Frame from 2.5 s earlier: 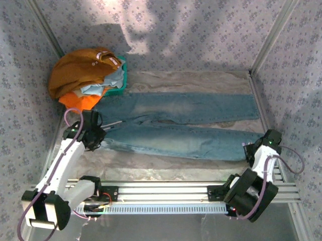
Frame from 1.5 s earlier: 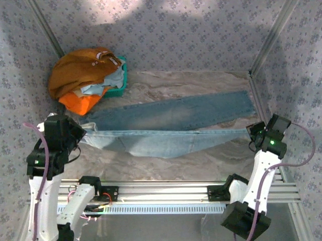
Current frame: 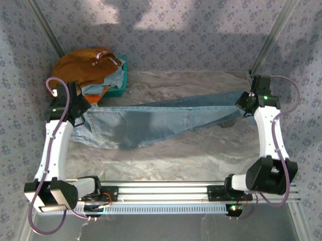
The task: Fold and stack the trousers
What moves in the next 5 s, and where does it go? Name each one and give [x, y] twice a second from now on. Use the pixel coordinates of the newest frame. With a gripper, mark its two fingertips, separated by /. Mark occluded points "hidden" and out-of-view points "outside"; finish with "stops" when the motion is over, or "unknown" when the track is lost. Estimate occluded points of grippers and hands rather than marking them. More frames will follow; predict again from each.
robot's left gripper: [80, 106]/[80, 106] [89, 101]/[89, 101] [82, 105]/[96, 95] [103, 131]/[119, 122] [107, 140]/[122, 132] [110, 139]/[118, 134] [110, 138]/[119, 133] [118, 129]/[132, 125] [145, 122]/[158, 126] [149, 126]/[155, 129] [146, 128]/[154, 132]
robot's right gripper: [246, 105]/[246, 105] [238, 95]/[238, 95] [237, 83]/[246, 87] [247, 106]/[253, 113] [240, 105]/[244, 109] [247, 104]/[247, 104] [254, 97]/[256, 100] [231, 107]/[235, 111] [209, 117]/[214, 121] [212, 120]/[212, 120] [205, 118]/[210, 122]

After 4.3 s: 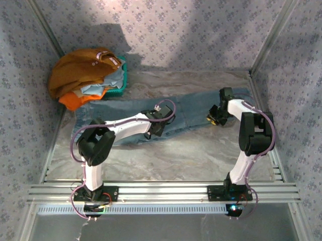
robot's right gripper: [209, 119]/[212, 121] [213, 119]/[213, 119] [204, 120]/[207, 121] [206, 121]/[206, 121] [196, 121]/[201, 124] [200, 122]/[200, 122] [201, 119]/[201, 119] [201, 122]/[202, 122] [201, 122]/[204, 125] [202, 123]/[203, 124] [202, 122]/[202, 122]

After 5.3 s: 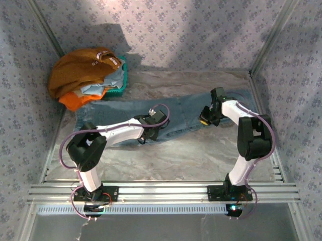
blue jeans: [161, 118] [163, 118] [170, 122] [169, 122] [158, 125] [148, 129] [148, 129] [148, 129] [148, 129] [148, 129] [145, 128]
robot's left gripper: [144, 129]/[152, 133] [144, 129]/[152, 132] [142, 131]/[150, 134] [133, 135]/[142, 136] [115, 141]/[124, 138] [110, 135]/[120, 130] [117, 131]/[127, 127] [113, 136]/[123, 131] [114, 134]/[125, 127] [116, 136]/[127, 130] [115, 137]/[126, 131]
robot's right gripper: [202, 121]/[203, 122] [206, 119]/[206, 120] [212, 128]/[212, 128] [212, 129]/[217, 133] [199, 118]/[199, 118] [200, 123]/[202, 125] [226, 104]/[232, 110] [231, 111]/[235, 116] [241, 114]/[248, 122] [239, 123]/[244, 129] [238, 120]/[238, 120]

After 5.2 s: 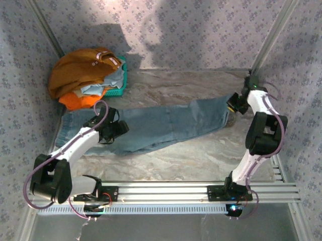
blue jeans: [144, 128] [136, 129] [128, 131] [127, 131] [126, 131] [126, 131] [126, 131] [127, 131] [166, 126] [175, 124] [170, 122]
robot's left gripper: [114, 135]/[125, 129] [107, 132]/[118, 126] [103, 134]/[115, 126] [102, 134]/[114, 127] [107, 136]/[121, 127] [126, 124]/[135, 121] [125, 131]/[132, 128] [124, 132]/[134, 128] [107, 130]/[122, 121] [111, 136]/[122, 130] [116, 137]/[124, 134]
robot's right gripper: [230, 108]/[230, 108] [182, 103]/[182, 103] [148, 125]/[148, 125] [137, 130]/[137, 130] [143, 127]/[154, 126] [183, 115]/[192, 117] [179, 126]/[186, 128] [184, 126]/[184, 126] [222, 122]/[223, 122] [234, 105]/[235, 105] [189, 101]/[190, 102]

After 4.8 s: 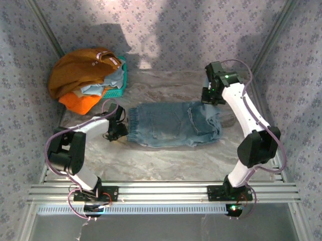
blue jeans: [176, 122] [162, 123] [162, 123] [162, 124] [161, 125] [160, 126] stops
robot's left gripper: [116, 137]/[124, 134] [116, 137]/[124, 134] [114, 138]/[127, 132] [101, 131]/[115, 122] [126, 125]/[137, 122] [121, 137]/[132, 133] [115, 129]/[130, 126] [131, 141]/[131, 141] [123, 139]/[131, 138] [120, 124]/[127, 121] [110, 126]/[125, 119]
robot's right gripper: [209, 102]/[210, 102] [154, 108]/[154, 108] [132, 121]/[141, 121] [164, 104]/[168, 105] [189, 140]/[189, 140] [185, 141]/[186, 141] [174, 128]/[174, 128] [166, 141]/[166, 141] [176, 109]/[176, 109] [177, 110]/[177, 110] [168, 108]/[179, 108]

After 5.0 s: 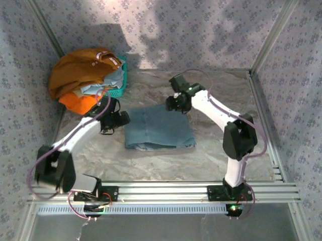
blue jeans: [159, 127] [159, 127] [181, 120] [209, 114] [216, 109] [225, 97] [228, 91] [229, 87] [229, 85] stops
robot's left gripper: [111, 126]/[125, 120] [93, 142]/[109, 132] [94, 144]/[109, 133] [98, 142]/[112, 131] [99, 139]/[114, 128] [99, 137]/[114, 126] [100, 136]/[114, 125] [99, 136]/[114, 125] [100, 133]/[114, 123] [98, 129]/[113, 119] [77, 122]/[95, 111]
robot's right gripper: [169, 108]/[180, 108] [144, 143]/[156, 137] [165, 129]/[177, 129] [198, 122]/[211, 123] [207, 133]/[220, 138] [223, 114]/[233, 121] [232, 103]/[243, 110] [237, 102]/[247, 108] [235, 95]/[245, 101] [236, 89]/[245, 97] [201, 83]/[218, 88]

